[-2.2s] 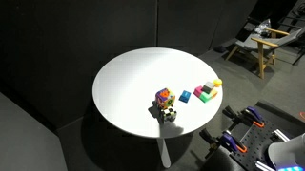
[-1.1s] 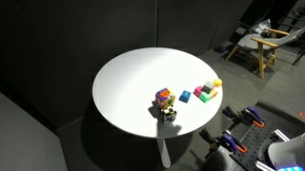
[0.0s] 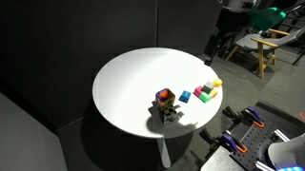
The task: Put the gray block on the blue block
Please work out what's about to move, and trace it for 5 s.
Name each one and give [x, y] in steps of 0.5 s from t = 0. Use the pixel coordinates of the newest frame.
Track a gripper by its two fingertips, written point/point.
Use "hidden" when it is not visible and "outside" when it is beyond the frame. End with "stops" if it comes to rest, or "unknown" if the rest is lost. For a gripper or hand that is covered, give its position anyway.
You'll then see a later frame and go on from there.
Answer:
gripper: [221, 58]/[208, 65] [218, 66]/[204, 73] [220, 67]/[206, 72] [226, 62]/[214, 69] [225, 61]/[216, 68] [224, 62]/[214, 69] [223, 64]/[213, 70] [220, 68]/[210, 74] [215, 72]/[206, 79] [214, 75]/[206, 81] [214, 78]/[206, 84]

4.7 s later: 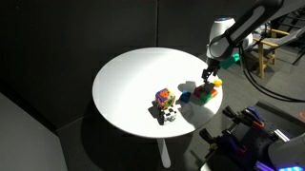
gray block: [208, 87] [208, 87] [208, 87] [208, 87] [209, 87] [208, 84] [204, 81] [199, 82] [194, 84] [189, 88] [188, 89]
gripper: [214, 76]/[206, 83] [214, 79]/[205, 85] [212, 80]/[204, 86] [212, 82]/[205, 88] [212, 85]/[207, 88] [213, 81]/[208, 84] [207, 77]/[203, 81] [201, 78]/[197, 83] [196, 79]/[193, 84] [191, 82]/[189, 87] [190, 85]/[187, 90]

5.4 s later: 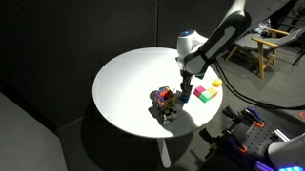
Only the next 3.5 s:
gripper: [189, 86]/[186, 91] [189, 86]/[186, 92] [191, 83]/[186, 92] [194, 81]/[188, 90] [198, 79]/[191, 88] [210, 75]/[201, 84] [220, 70]/[210, 78] [225, 62]/[214, 70]

